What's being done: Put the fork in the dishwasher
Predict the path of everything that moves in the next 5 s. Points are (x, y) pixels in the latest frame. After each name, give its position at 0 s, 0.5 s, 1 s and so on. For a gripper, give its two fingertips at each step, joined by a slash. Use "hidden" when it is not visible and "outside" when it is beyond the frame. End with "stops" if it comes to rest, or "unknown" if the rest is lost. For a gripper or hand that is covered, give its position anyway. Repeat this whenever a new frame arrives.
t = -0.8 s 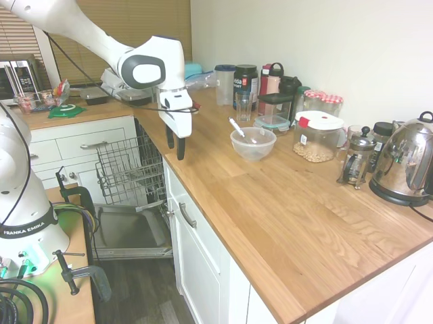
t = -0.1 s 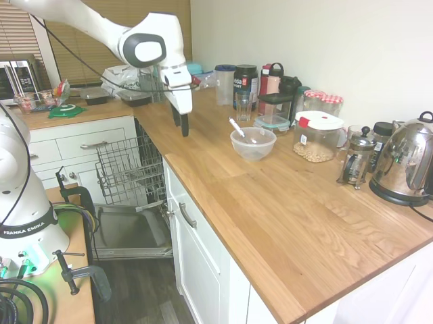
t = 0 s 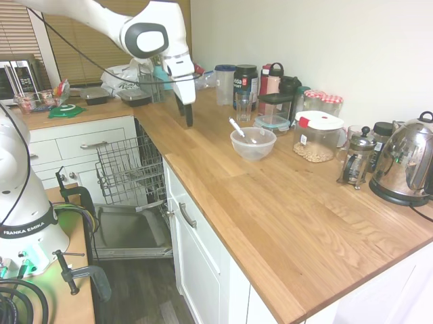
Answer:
white-handled fork: (242, 132) (242, 132) (242, 132) (242, 132) (242, 132) (242, 132) (243, 132) (246, 125) (231, 101) (197, 94) (151, 113)
clear plastic bowl: (253, 143) (253, 143) (253, 143) (253, 143) (253, 143) (254, 143) (258, 140) (264, 140) stops
gripper: (193, 123)/(187, 113) (221, 122)/(219, 109) (233, 124)/(232, 111) (236, 127)/(238, 114) (233, 132)/(237, 120) (235, 131)/(237, 124) (237, 127)/(238, 125) (242, 126)/(242, 126) (233, 100)/(233, 100) (172, 75)/(172, 75) (123, 114)/(123, 114)

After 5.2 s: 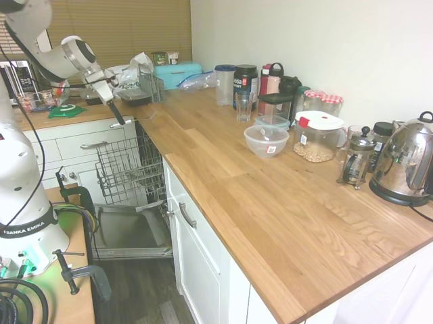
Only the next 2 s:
white-handled fork: (133, 121) (132, 135) (133, 137) (132, 148) (137, 159)
gripper: (125, 123)/(125, 123) (124, 136)/(124, 136) (126, 141)/(126, 141) (125, 154)/(125, 154) (128, 163)/(128, 163)

